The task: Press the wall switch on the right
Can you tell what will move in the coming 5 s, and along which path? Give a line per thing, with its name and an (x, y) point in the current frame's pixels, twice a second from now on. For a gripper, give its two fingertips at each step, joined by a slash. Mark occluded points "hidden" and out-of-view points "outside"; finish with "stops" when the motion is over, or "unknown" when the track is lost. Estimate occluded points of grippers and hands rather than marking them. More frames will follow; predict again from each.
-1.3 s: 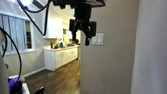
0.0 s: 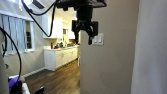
black robot gripper: (77, 43)/(90, 44) (81, 42)/(91, 43) (86, 41)/(93, 42) (90, 41)/(95, 41) (95, 39)/(97, 40) (98, 40)/(99, 40) (99, 41)/(100, 41) (99, 42)/(101, 42) (100, 42)/(101, 42) stops

